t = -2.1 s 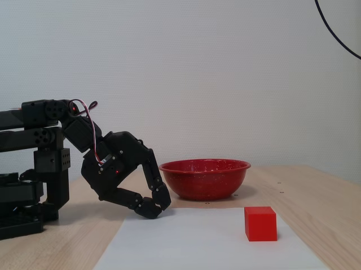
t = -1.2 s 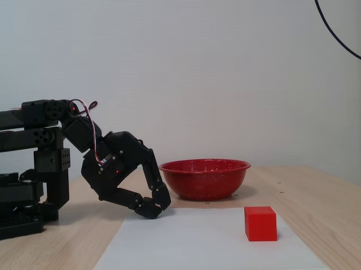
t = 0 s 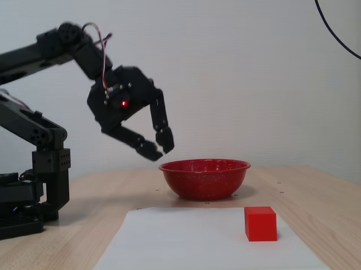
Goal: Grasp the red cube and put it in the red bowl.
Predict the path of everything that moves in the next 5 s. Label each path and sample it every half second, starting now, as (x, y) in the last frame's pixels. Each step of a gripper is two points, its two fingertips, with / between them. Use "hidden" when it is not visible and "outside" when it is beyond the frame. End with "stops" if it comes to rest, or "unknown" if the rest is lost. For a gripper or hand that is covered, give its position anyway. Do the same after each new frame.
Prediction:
black robot gripper: (161, 156)/(167, 152) (176, 145)/(182, 142) (197, 144)/(203, 142) (210, 154)/(221, 151) (212, 171)/(247, 162) (214, 188)/(272, 173) (218, 203)/(287, 187) (224, 216)/(294, 200) (228, 224)/(296, 208) (232, 231)/(294, 217) (242, 229)/(288, 218)

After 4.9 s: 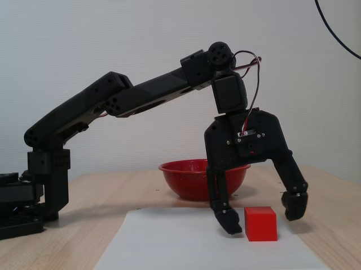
red cube: (261, 224) (265, 213) (266, 191) (263, 143) (241, 123) (208, 125) (206, 130) (205, 148) hidden hidden hidden
black robot gripper: (240, 231)/(289, 220) (247, 220)/(283, 211) (250, 198)/(280, 189) (249, 152)/(275, 139) (229, 132)/(253, 119) (197, 132)/(218, 121) (197, 136)/(214, 126) (197, 153)/(214, 144) (198, 157)/(210, 150) (202, 137)/(210, 132) (208, 113)/(212, 109)

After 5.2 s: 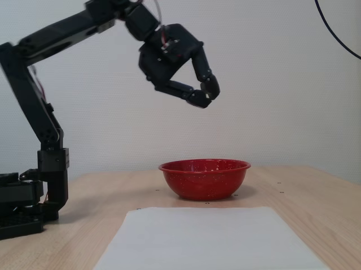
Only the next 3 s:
black robot gripper: (210, 103)/(213, 100) (211, 125)/(214, 120) (206, 152)/(208, 146) (199, 164)/(202, 158) (188, 178)/(191, 172) (175, 193)/(179, 189) (163, 208)/(167, 205)

